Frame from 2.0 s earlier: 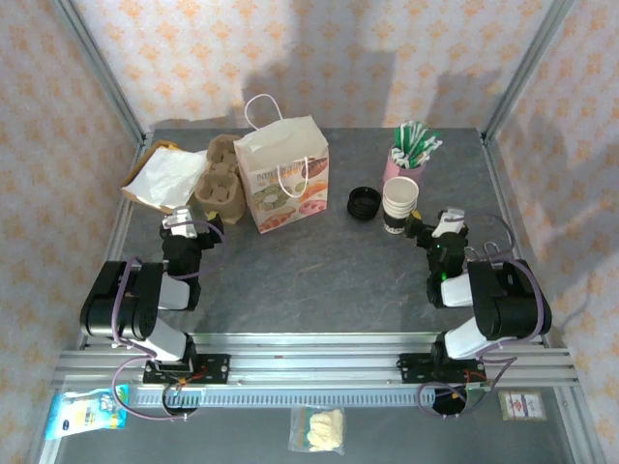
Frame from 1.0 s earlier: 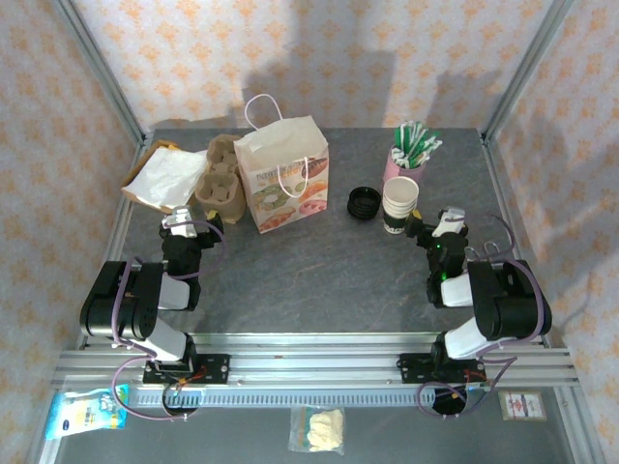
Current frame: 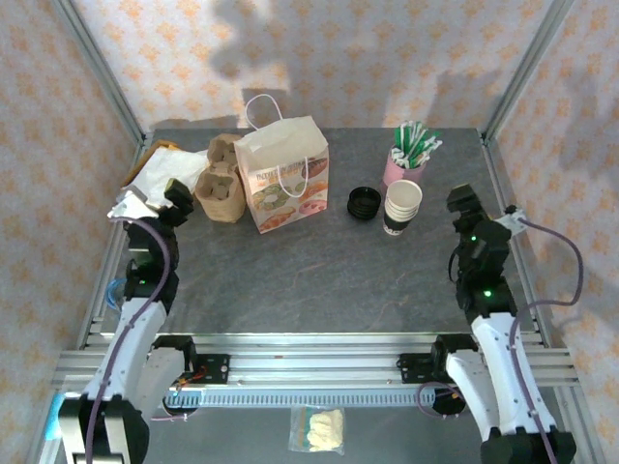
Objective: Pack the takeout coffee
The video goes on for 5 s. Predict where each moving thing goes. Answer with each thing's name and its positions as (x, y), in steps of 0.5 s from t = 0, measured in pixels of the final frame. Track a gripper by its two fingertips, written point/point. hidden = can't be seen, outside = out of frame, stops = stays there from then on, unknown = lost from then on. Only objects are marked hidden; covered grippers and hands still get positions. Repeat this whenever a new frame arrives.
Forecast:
stack of paper cups: (400, 211) (400, 211) (400, 211) (400, 211) (400, 211) (400, 211) (401, 211) (402, 212) (401, 213) (393, 214) (386, 216)
robot's left gripper: (142, 203)/(172, 182) (202, 213)/(232, 198) (234, 212)/(270, 212) (260, 205)/(296, 214) (260, 200)/(297, 208) (260, 198)/(298, 206) (261, 198)/(299, 205) (262, 201)/(298, 208) (261, 202)/(298, 210) (262, 201)/(299, 208) (271, 205)/(308, 209)
robot's right gripper: (467, 188)/(485, 215) (446, 180)/(466, 201) (435, 203)/(447, 212) (419, 198)/(429, 205) (418, 196)/(425, 200) (418, 196)/(424, 200) (420, 199)/(423, 200) (422, 199)/(422, 199) (423, 199)/(423, 199) (423, 195)/(424, 195) (410, 200)/(411, 200)

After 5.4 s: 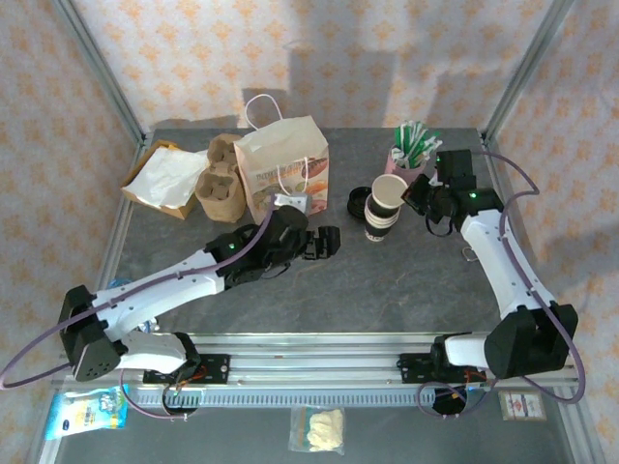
black and white paper cup: (387, 196) (397, 166) (364, 209) (329, 259) (332, 262) stops
stack of paper cups: (380, 217) (382, 215) (383, 215) (384, 215) (384, 215) (384, 215) (384, 215) (387, 214) (391, 212) (395, 211) (399, 210)
robot's left gripper: (303, 231)/(335, 232) (299, 206)/(331, 203) (187, 172)/(219, 155) (210, 182)/(247, 169) (207, 184)/(243, 171) (200, 181)/(238, 166) (197, 180)/(234, 164) (203, 179)/(242, 165) (200, 177)/(239, 163) stops
robot's right gripper: (407, 197)/(407, 197) (418, 169)/(418, 170) (351, 218)/(351, 218) (348, 249)/(348, 249) (348, 253)/(355, 254) (329, 199)/(351, 204) (332, 218)/(354, 222) (344, 216)/(365, 221) (352, 218)/(373, 223) (361, 224)/(384, 229) (376, 224)/(398, 231)

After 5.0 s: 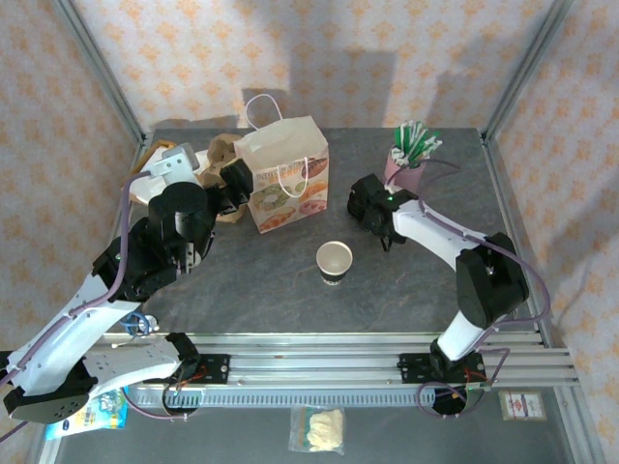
black plastic lid: (365, 200) (365, 200) (365, 200) hidden (365, 200) (365, 200) (365, 200) (365, 202) (365, 197) (365, 180) (362, 165)
robot's left gripper: (197, 175)/(237, 161) (191, 176)/(230, 161) (192, 179)/(230, 164) (197, 177)/(234, 159) (201, 179)/(237, 162) (208, 178)/(244, 162) (210, 180)/(246, 164) (210, 180)/(245, 164) (210, 182)/(245, 166) (209, 182)/(244, 166) (213, 164)/(250, 163)
robot's right gripper: (376, 224)/(398, 231) (387, 226)/(410, 234) (367, 221)/(390, 226) (338, 199)/(348, 198) (356, 200)/(369, 200) (349, 201)/(362, 201) (348, 201)/(357, 200) (351, 200)/(355, 200) (353, 196)/(355, 195) (351, 176)/(353, 175) (354, 150)/(356, 150)

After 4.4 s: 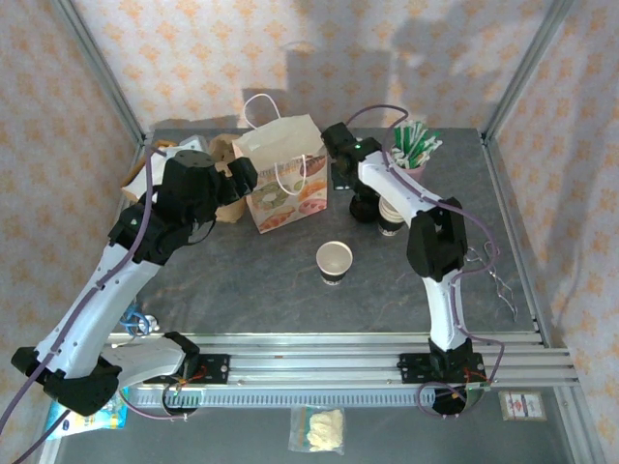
black plastic lid: (365, 186) (368, 160) (340, 188) (328, 201) (323, 204) (322, 205) (318, 208) (312, 205) (309, 202) (310, 202) (317, 210)
robot's left gripper: (210, 182)/(245, 167) (213, 167)/(249, 159) (236, 186)/(261, 221) (284, 204)/(302, 241) (301, 192)/(320, 228) (313, 189)/(329, 223) (308, 181)/(327, 214) (312, 182)/(331, 217) (312, 183)/(330, 217) (310, 188)/(327, 217) (317, 195)/(339, 225)
robot's right gripper: (352, 182)/(354, 181) (355, 153)/(358, 153) (337, 183)/(339, 183) (324, 191)/(325, 193) (321, 194)/(322, 196) (318, 198)/(319, 199) (313, 202)/(314, 202) (308, 200)/(309, 201) (308, 195)/(308, 196) (310, 188)/(313, 193) (384, 161)/(390, 172)

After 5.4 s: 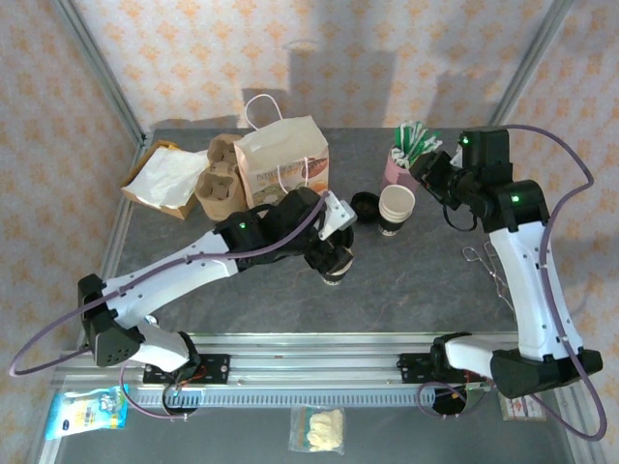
black plastic lid: (339, 237) (338, 251) (335, 254) stops
robot's left gripper: (326, 225)/(347, 252) (333, 241)/(354, 265) (325, 246)/(347, 270) (320, 245)/(343, 270) (319, 245)/(343, 272) (319, 245)/(344, 272) (298, 191)/(335, 214) (192, 194)/(233, 186) (202, 199)/(242, 192) (209, 197)/(248, 190) (210, 199)/(249, 193)
robot's right gripper: (415, 168)/(426, 178) (426, 172)/(439, 182) (425, 174)/(438, 184) (426, 173)/(439, 182) (427, 172)/(439, 182) (425, 172)/(439, 182) (408, 177)/(432, 190) (331, 246)/(361, 243) (327, 257)/(353, 253) (329, 248)/(345, 246) (329, 250)/(342, 248)

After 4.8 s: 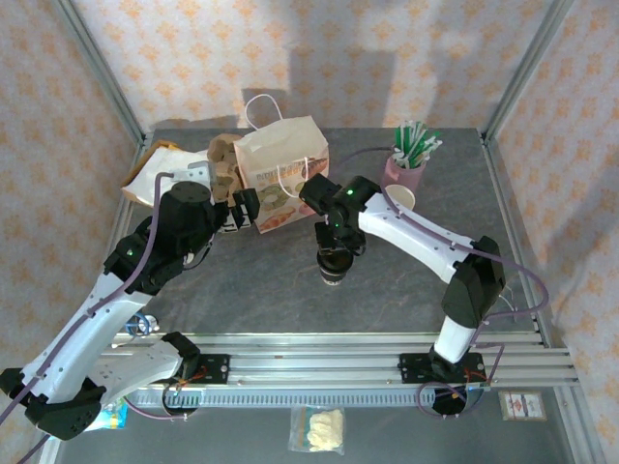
robot's left gripper: (211, 199)/(250, 192) (208, 201)/(247, 195) (208, 203)/(247, 197) (208, 203)/(247, 197) (209, 203)/(248, 197) (210, 204)/(249, 199) (210, 205)/(250, 201) (206, 195)/(246, 190) (195, 198)/(233, 186) (219, 192)/(252, 173) (214, 165)/(230, 142)
robot's right gripper: (329, 249)/(343, 247) (327, 252)/(341, 250) (326, 256)/(339, 253) (322, 244)/(336, 242) (330, 253)/(345, 250) (329, 254)/(343, 251) (330, 253)/(343, 251) (321, 239)/(338, 237) (331, 209)/(359, 209) (342, 170)/(370, 176) (326, 178)/(354, 179)

